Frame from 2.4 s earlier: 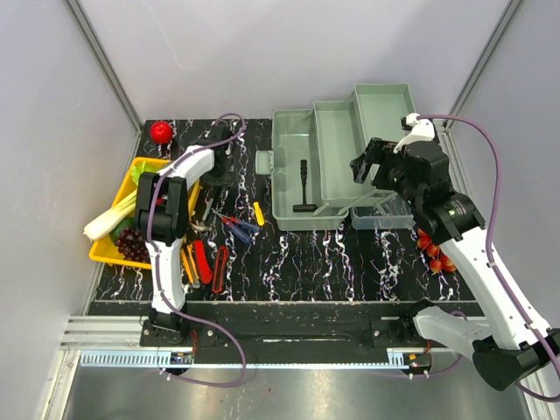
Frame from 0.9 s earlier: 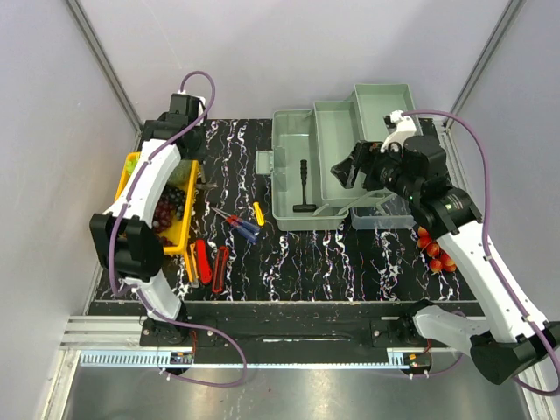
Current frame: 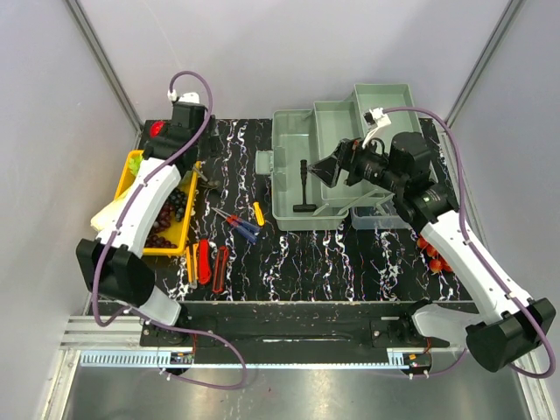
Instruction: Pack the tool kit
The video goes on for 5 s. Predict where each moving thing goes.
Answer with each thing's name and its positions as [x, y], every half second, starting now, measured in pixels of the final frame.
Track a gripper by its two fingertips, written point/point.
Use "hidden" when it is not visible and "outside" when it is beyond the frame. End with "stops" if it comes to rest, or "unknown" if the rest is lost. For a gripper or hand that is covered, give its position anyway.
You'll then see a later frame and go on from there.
claw hammer with black handle: [202, 170] [202, 170] [205, 170] [214, 170] [233, 151] [251, 138] [262, 139] [272, 141] [283, 146] [294, 164] [297, 181]
robot's left gripper: [187, 152]/[212, 148] [174, 161]/[199, 151] [188, 144]/[190, 143] [202, 145]/[206, 143] [214, 124]/[218, 123] [246, 109]/[249, 109] [250, 121]/[253, 121] [238, 129]/[257, 129] [179, 173]/[209, 163] [181, 186]/[210, 177] [196, 204]/[223, 194]
robot's right gripper: [309, 167]/[330, 160] [318, 169]/[341, 165] [325, 171]/[351, 169] [331, 172]/[358, 169] [330, 175]/[357, 171] [288, 163]/[303, 149] [260, 168]/[273, 154] [259, 159]/[259, 159] [282, 155]/[283, 155] [299, 165]/[300, 165] [299, 183]/[302, 183]

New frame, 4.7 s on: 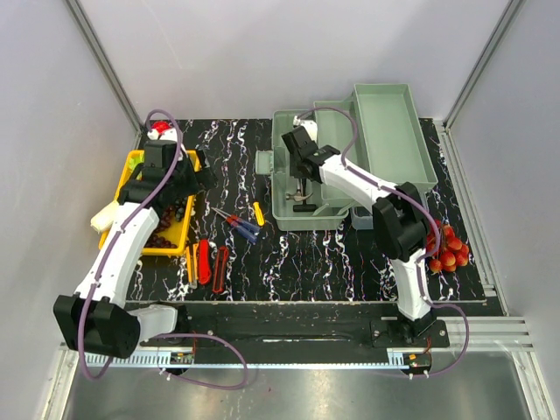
claw hammer with black handle: [297, 169] [297, 187] stops
blue and red screwdriver: [237, 220] [237, 220] [237, 220] [237, 220] [241, 216] [240, 195] [246, 170] [257, 148] [262, 139] hidden [337, 163]
robot's left gripper: [187, 188]/[216, 179] [198, 210]/[224, 199] [211, 215]/[231, 203] [227, 224]/[238, 218] [232, 223]/[239, 219] [230, 221]/[234, 220] [240, 152]/[245, 151] [256, 145]/[260, 145] [245, 141]/[266, 143] [219, 159]/[245, 157] [224, 180]/[248, 175]
robot's right gripper: [300, 171]/[300, 171] [295, 181]/[303, 182] [290, 169]/[304, 170] [297, 155]/[313, 156] [297, 163]/[315, 162] [292, 166]/[317, 163] [261, 189]/[279, 176] [254, 181]/[265, 176] [266, 166]/[269, 166] [337, 158]/[342, 159] [338, 175]/[342, 175]

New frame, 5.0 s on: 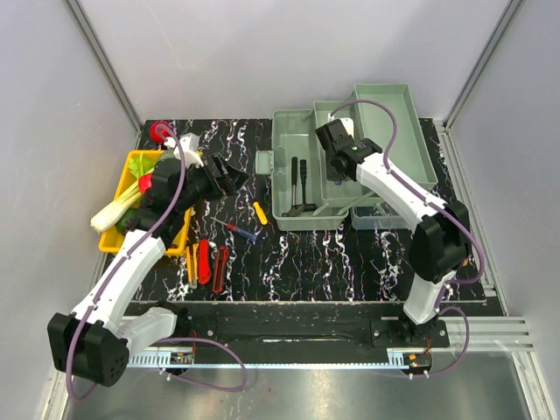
blue and red screwdriver: [235, 228] [235, 228] [235, 228] [235, 228] [236, 226] [238, 221] [239, 214] [243, 203] [265, 161] [280, 156] [323, 154]
robot's left gripper: [224, 180]/[247, 175] [220, 205]/[243, 196] [216, 227]/[235, 214] [220, 229]/[233, 219] [231, 221]/[235, 219] [232, 220]/[235, 218] [233, 219]/[236, 218] [242, 191]/[243, 191] [268, 150]/[269, 150] [266, 147]/[273, 147] [231, 155]/[257, 152]
robot's right gripper: [338, 176]/[342, 176] [331, 176]/[350, 175] [329, 150]/[352, 150] [325, 158]/[348, 159] [326, 157]/[348, 158] [326, 156]/[349, 158] [324, 157]/[347, 159] [293, 180]/[317, 177] [261, 183]/[275, 178] [266, 176]/[267, 176] [328, 163]/[332, 163]

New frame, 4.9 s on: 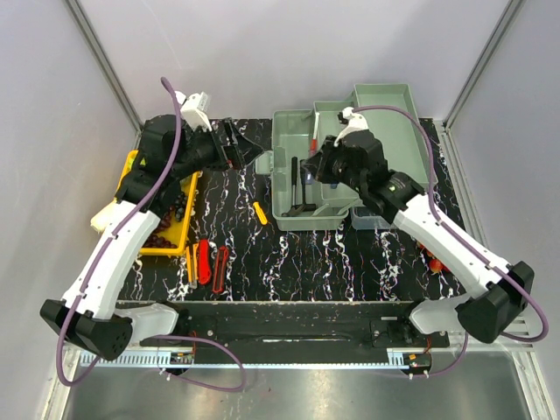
blue and red screwdriver: [312, 149] [351, 168] [354, 170] [354, 169] [353, 169] [353, 169] [353, 169] [353, 169] [353, 169] hidden [353, 169]
yellow screwdriver: [257, 207] [257, 207] [257, 207] [257, 207] [257, 207] [243, 208] [248, 147] [261, 137] [267, 134] [318, 138] hidden
robot's left gripper: [236, 149]/[262, 148] [228, 165]/[256, 161] [223, 197]/[250, 188] [235, 213]/[258, 204] [245, 210]/[259, 205] [242, 208]/[243, 208] [247, 145]/[250, 144] [264, 133]/[265, 132] [269, 133]/[271, 131] [218, 173]/[244, 162] [199, 216]/[228, 206]
robot's right gripper: [308, 164]/[311, 164] [354, 174]/[358, 174] [349, 169]/[362, 169] [333, 152]/[354, 154] [332, 148]/[355, 152] [323, 157]/[351, 161] [287, 167]/[306, 167] [262, 172]/[269, 165] [264, 162]/[264, 161] [310, 163]/[311, 164] [338, 171]/[339, 171]

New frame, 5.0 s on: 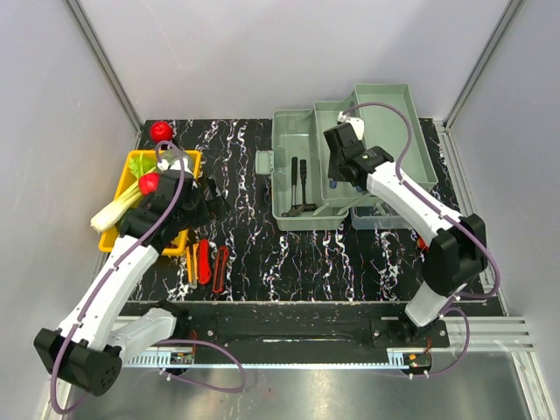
red and black utility knife: [220, 270] [220, 270] [220, 270] [220, 270] [220, 270] [222, 263] [231, 221] [245, 176] [258, 170] [259, 171] [325, 145]
robot's left gripper: [200, 217]/[229, 207] [202, 230]/[231, 220] [200, 236]/[228, 228] [206, 249]/[227, 243] [212, 259]/[236, 255] [218, 261]/[231, 260] [227, 219]/[240, 218] [243, 160]/[255, 157] [250, 154]/[261, 151] [246, 161]/[256, 156] [215, 163]/[244, 154]
robot's right gripper: [338, 173]/[340, 173] [343, 179]/[345, 179] [334, 179]/[354, 181] [320, 148]/[341, 151] [318, 153]/[339, 156] [320, 155]/[340, 159] [301, 171]/[322, 171] [274, 185]/[292, 177] [258, 183]/[273, 174] [256, 183]/[259, 181] [310, 153]/[315, 152]

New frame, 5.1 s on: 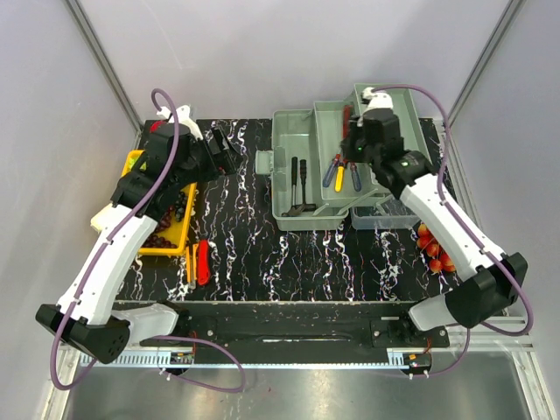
red and black utility knife: [347, 136] hidden [375, 157] [377, 159] [377, 159] [377, 159] [377, 159] [377, 159] [377, 159] [377, 159] hidden
red utility knife: [203, 262] [203, 262] [203, 262] [203, 262] [203, 262] [203, 262] [204, 262] [206, 264] [213, 263] [215, 252] [221, 220]
robot's left gripper: [213, 166]/[242, 157] [212, 176]/[241, 168] [210, 178]/[239, 170] [209, 181]/[237, 172] [196, 216]/[226, 209] [195, 257]/[222, 250] [195, 254]/[221, 248] [199, 256]/[221, 250] [209, 252]/[220, 249] [210, 233]/[221, 230] [215, 202]/[225, 199]
robot's right gripper: [343, 145]/[348, 145] [381, 154]/[386, 154] [378, 163]/[383, 163] [372, 160]/[393, 159] [371, 146]/[395, 147] [363, 147]/[387, 148] [365, 146]/[389, 148] [366, 146]/[392, 147] [344, 150]/[373, 150] [317, 167]/[337, 164] [279, 190]/[295, 181]

